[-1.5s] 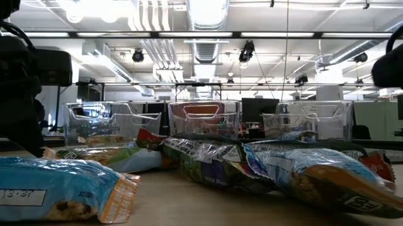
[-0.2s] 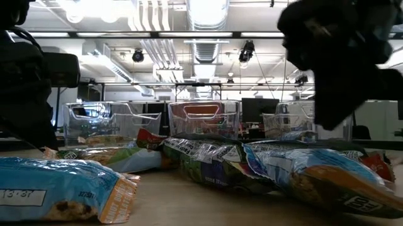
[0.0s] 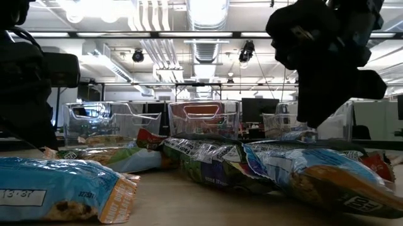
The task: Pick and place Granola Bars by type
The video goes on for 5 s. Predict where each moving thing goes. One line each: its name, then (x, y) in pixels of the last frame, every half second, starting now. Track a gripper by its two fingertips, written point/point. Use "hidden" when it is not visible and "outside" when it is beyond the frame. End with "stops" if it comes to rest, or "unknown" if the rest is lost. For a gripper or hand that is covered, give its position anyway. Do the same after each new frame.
green granola bar with orange ends: hidden hidden hidden hidden hidden hidden (261, 127) (214, 84) (191, 64) (188, 61) (185, 64)
granola bar with red ends: (318, 157) (314, 156) (311, 156) (307, 155) (301, 154) (307, 154) stops
blue granola bar with orange ends: (324, 179) (327, 179) (329, 179) (331, 180) (334, 180) (337, 181) stops
robot's left gripper: (56, 150)/(54, 144) (58, 150)/(57, 144) (58, 150)/(58, 143) (58, 150)/(59, 142) (61, 148)/(63, 141) (62, 148)/(64, 140) (85, 114)/(87, 96) (135, 64)/(138, 42) (153, 64)/(157, 42) (168, 62)/(172, 37) (168, 66)/(172, 43)
robot's right gripper: (304, 122)/(311, 126) (314, 123)/(329, 133) (312, 158)/(328, 164) (272, 151)/(276, 153) (285, 142)/(295, 145) (301, 169)/(310, 166) (289, 152)/(294, 153) (213, 85)/(215, 86) (195, 69)/(197, 70) (192, 66)/(195, 67) (190, 62)/(193, 64)

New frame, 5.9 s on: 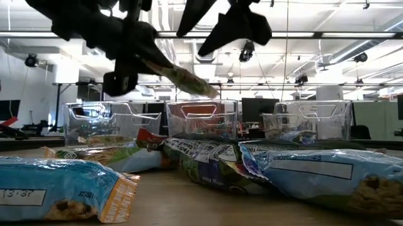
green granola bar with orange ends: (180, 78) (146, 96) (112, 115) (94, 128) (98, 135) (101, 140) stops
granola bar with red ends: (309, 154) (309, 154) (309, 154) (309, 154) (309, 154) (309, 154) (309, 154) hidden hidden hidden (212, 118)
robot's left gripper: (168, 72)/(170, 68) (130, 53)/(131, 52) (116, 91)/(119, 93) (122, 90)/(127, 91) (138, 52)/(142, 48) (131, 58)/(134, 50) (125, 65)/(126, 57) (125, 65)/(126, 57) (125, 65)/(126, 56) (127, 63)/(130, 54) (128, 63)/(132, 52)
robot's right gripper: (182, 38)/(199, 55) (195, 26)/(212, 40) (196, 32)/(214, 45) (210, 33)/(227, 47) (227, 57)/(243, 69) (260, 71)/(272, 88) (335, 162)/(332, 163) (317, 181)/(323, 179) (264, 113)/(267, 114) (219, 65)/(222, 67) (211, 87)/(219, 91)

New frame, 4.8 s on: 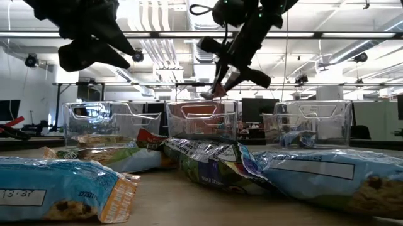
granola bar with red ends: (214, 93) (211, 132) stops
granola bar with red ends: (171, 144) (171, 144) (171, 144) (171, 144) (171, 144) (171, 144) (171, 144) (171, 144) (171, 144) (171, 144) (174, 124)
robot's left gripper: (128, 63)/(132, 53) (130, 62)/(134, 53) (121, 80)/(127, 72) (122, 79)/(122, 71) (131, 81)/(124, 77) (135, 100)/(124, 99) (140, 121)/(127, 125) (168, 98)/(164, 100) (158, 108)/(149, 111) (149, 131)/(129, 138) (143, 153)/(123, 161)
robot's right gripper: (213, 93)/(217, 95) (206, 80)/(216, 85) (212, 71)/(222, 79) (230, 55)/(242, 68) (259, 24)/(274, 43) (271, 23)/(286, 42) (289, 16)/(302, 37) (300, 23)/(312, 43) (306, 33)/(317, 50) (302, 34)/(313, 51) (304, 39)/(315, 54)

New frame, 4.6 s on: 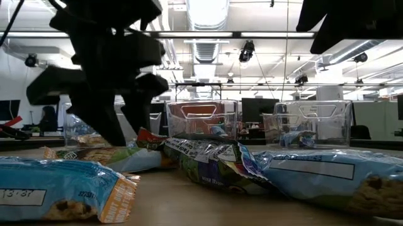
granola bar with red ends: (171, 144) (175, 119) (179, 93) (198, 80) (208, 88) (208, 111) (207, 130) stops
robot's left gripper: (146, 140)/(126, 148) (142, 153)/(123, 160) (150, 123)/(147, 123) (206, 66)/(209, 62) (205, 98)/(207, 95) (203, 99)/(211, 88) (194, 49)/(198, 31) (157, 17)/outside (127, 12)/outside (108, 28)/(104, 3) (112, 25)/outside
robot's right gripper: (302, 35)/(313, 51) (305, 41)/(316, 56) (297, 46)/(307, 58) (272, 26)/(283, 38) (274, 28)/(284, 39) (273, 30)/(283, 40) (277, 30)/(287, 41) (287, 8)/(303, 28) (284, 35)/(328, 80) (313, 121)/(390, 155) (326, 118)/(374, 135)

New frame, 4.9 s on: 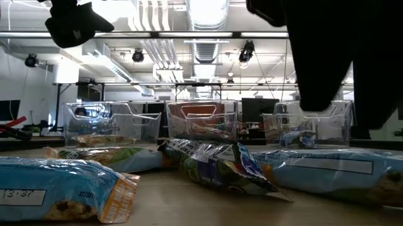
blue granola bar with orange ends: (340, 176) (341, 176) (330, 167) (295, 131) (209, 55) (180, 63) (177, 65) (181, 64) (180, 65) (178, 64) (172, 68)
robot's left gripper: (110, 26)/outside (114, 27)/(111, 2) (109, 42)/(107, 23) (104, 41)/(108, 26) (101, 29)/(102, 7) (119, 44)/(126, 24) (148, 68)/(157, 50) (169, 62)/(177, 42) (164, 68)/(173, 48) (168, 64)/(176, 44) (168, 63)/(173, 51)
robot's right gripper: (319, 106)/(369, 125) (346, 159)/(382, 162) (332, 175)/(363, 178) (288, 132)/(291, 133) (205, 60)/(207, 62) (183, 66)/(184, 67) (181, 70)/(182, 70) (187, 70)/(188, 70) (189, 70)/(190, 70) (182, 68)/(184, 68) (182, 68)/(183, 69)

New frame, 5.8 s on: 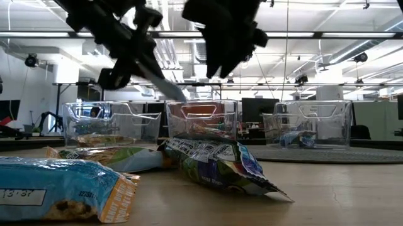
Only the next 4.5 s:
blue granola bar with orange ends: (160, 82) (138, 77) (121, 87) (112, 120) (107, 139) stops
robot's left gripper: (159, 80)/(161, 77) (123, 54)/(125, 54) (123, 71)/(127, 71) (126, 71)/(133, 69) (137, 36)/(143, 29) (127, 54)/(133, 45) (124, 55)/(129, 43) (122, 52)/(127, 39) (112, 47)/(115, 32) (111, 47)/(113, 32)
robot's right gripper: (210, 77)/(221, 78) (220, 71)/(234, 70) (221, 72)/(234, 71) (223, 73)/(234, 72) (227, 80)/(238, 81) (221, 93)/(237, 99) (225, 84)/(246, 96) (228, 47)/(261, 76) (221, 84)/(261, 110) (202, 125)/(245, 144)

